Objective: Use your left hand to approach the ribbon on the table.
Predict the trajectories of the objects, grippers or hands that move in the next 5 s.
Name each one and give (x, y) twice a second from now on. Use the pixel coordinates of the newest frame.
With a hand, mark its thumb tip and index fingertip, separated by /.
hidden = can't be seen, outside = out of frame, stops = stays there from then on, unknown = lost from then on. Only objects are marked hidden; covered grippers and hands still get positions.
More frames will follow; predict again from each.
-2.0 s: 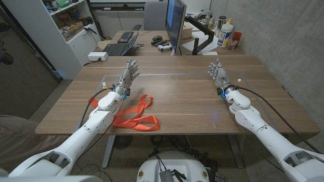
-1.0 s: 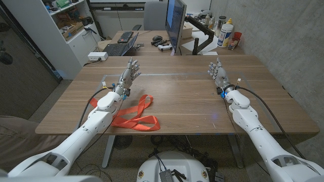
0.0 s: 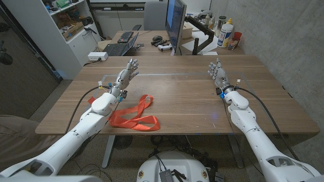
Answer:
left robot hand: (132, 59)/(137, 60) (134, 60)/(137, 60) (135, 62)/(136, 60) (135, 63)/(134, 60) (139, 66)/(136, 61) (143, 69)/(139, 63) (144, 73)/(141, 68) (146, 77)/(142, 71) (147, 80)/(143, 72) (149, 83)/(145, 74) (147, 86)/(144, 76)

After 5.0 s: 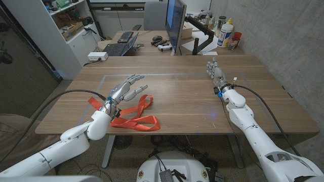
left robot hand: (147, 86)/(144, 76) (146, 89)/(143, 80) (146, 92)/(143, 83) (147, 95)/(144, 86) (148, 98)/(144, 90) (147, 103)/(145, 93) (148, 107)/(146, 96) (148, 109)/(146, 99) (147, 110)/(144, 100) (146, 112)/(144, 101) (147, 114)/(145, 101)

